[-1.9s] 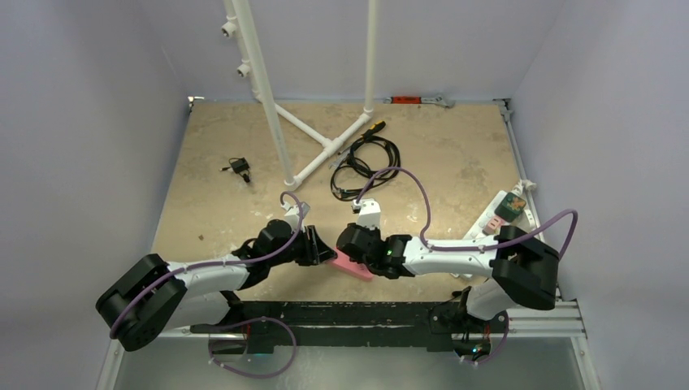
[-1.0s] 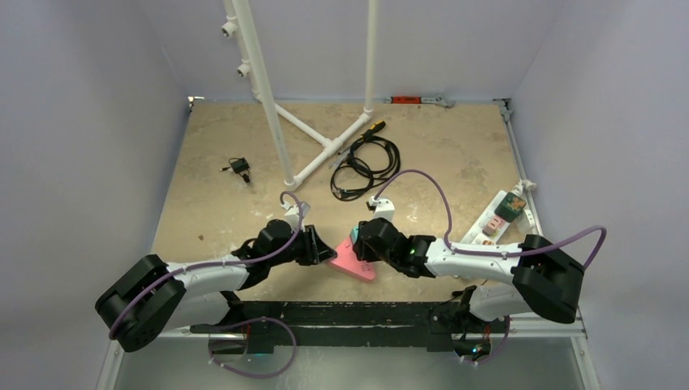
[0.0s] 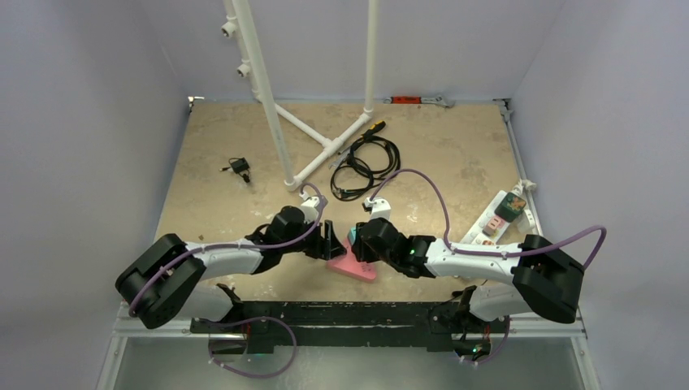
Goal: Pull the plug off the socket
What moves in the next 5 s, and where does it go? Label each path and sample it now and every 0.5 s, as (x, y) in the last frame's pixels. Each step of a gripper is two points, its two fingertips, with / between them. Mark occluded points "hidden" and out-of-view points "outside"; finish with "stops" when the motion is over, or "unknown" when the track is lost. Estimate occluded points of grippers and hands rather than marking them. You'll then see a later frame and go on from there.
robot's left gripper: (333, 246)/(345, 250) (342, 244)/(350, 247) stops

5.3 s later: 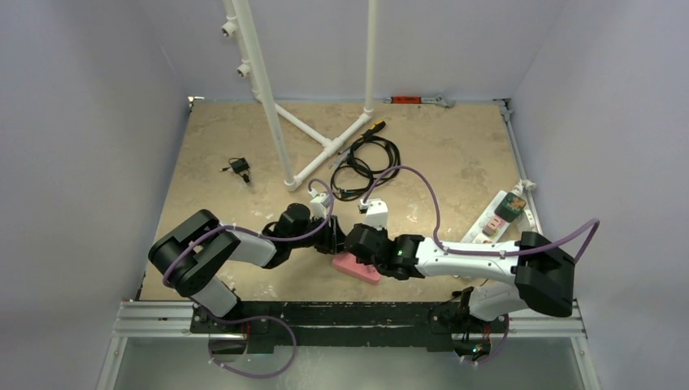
salmon pink plug: hidden hidden (357, 239) (355, 240) (351, 241) (350, 241) hidden (338, 225) hidden hidden hidden
robot's left gripper: (347, 243)/(354, 245) (346, 242)/(353, 244) (334, 222)/(349, 230) (344, 235)/(354, 252) (346, 232)/(360, 254) (353, 232)/(366, 255) (356, 239)/(364, 253) (340, 229)/(350, 239) (271, 210)/(285, 208) (254, 215)/(267, 211) (249, 214)/(271, 207)
robot's right gripper: (359, 246)/(368, 245) (356, 243)/(365, 242) (361, 231)/(369, 230) (349, 231)/(354, 229) (348, 239)/(352, 237) (345, 243)/(349, 241) (345, 242)/(349, 241) (353, 225)/(373, 225) (375, 220)/(398, 222) (372, 231)/(397, 231) (369, 231)/(393, 229)

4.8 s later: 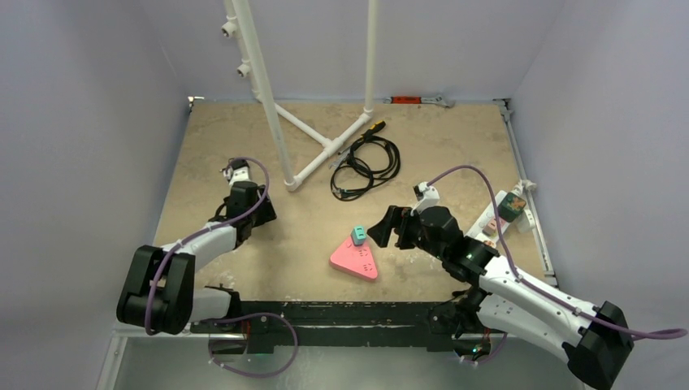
robot's left gripper: (250, 216)/(270, 209) (251, 203)/(273, 196) (289, 213)/(309, 216) (319, 257)/(337, 261) (326, 255)/(341, 257) (322, 247)/(340, 248) (332, 262)/(349, 262) (336, 261)/(351, 259) (347, 256)/(357, 253) (351, 255)/(357, 253) (356, 255)/(361, 253)
robot's right gripper: (369, 230)/(394, 229) (368, 231)/(392, 230) (364, 235)/(384, 233) (351, 238)/(372, 236) (352, 237)/(364, 236) (355, 234)/(362, 234) (369, 231)/(376, 232) (363, 228)/(370, 230) (360, 229)/(367, 231) (362, 229)/(369, 231) (367, 230)/(374, 232)

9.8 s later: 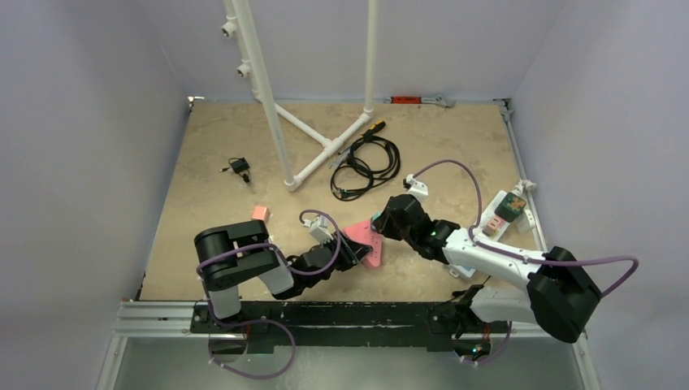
teal plug: (378, 220) (377, 218) (375, 218) (375, 218) hidden hidden (377, 214) (379, 203) (384, 202) (362, 213) (334, 227)
robot's left gripper: (366, 250)/(371, 248) (365, 249)/(371, 247) (363, 249)/(368, 246) (362, 248)/(367, 246) (363, 250)/(369, 248) (362, 250)/(367, 248) (361, 250)/(366, 248) (359, 248)/(364, 246) (350, 234)/(370, 231) (328, 216)/(357, 222) (279, 172)/(312, 179)
robot's right gripper: (377, 221)/(384, 223) (373, 220)/(380, 221) (373, 219)/(380, 221) (374, 219)/(380, 221) (373, 221)/(380, 223) (371, 221)/(378, 222) (375, 216)/(382, 218) (378, 205)/(384, 207) (385, 202)/(391, 204) (380, 207)/(386, 207) (333, 232)/(338, 230)

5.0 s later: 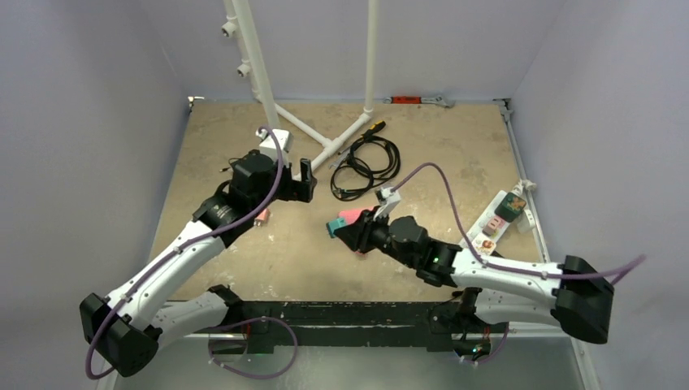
teal plug: (336, 227) (306, 227) (280, 226) hidden hidden (264, 219) stops
robot's left gripper: (282, 173)/(315, 180) (250, 171)/(286, 174) (236, 172)/(273, 171) (236, 172)/(273, 171) (235, 172)/(272, 171) (235, 172)/(272, 170) (239, 171)/(275, 171) (243, 172)/(279, 173) stops
robot's right gripper: (337, 230)/(342, 228) (296, 231)/(302, 228) (281, 229)/(287, 227) (261, 219)/(269, 216) (265, 225)/(288, 217) (297, 221)/(326, 213) (385, 196)/(416, 202) (474, 178)/(498, 200) (511, 187)/(531, 213) (509, 183)/(529, 208) (503, 191)/(521, 215)

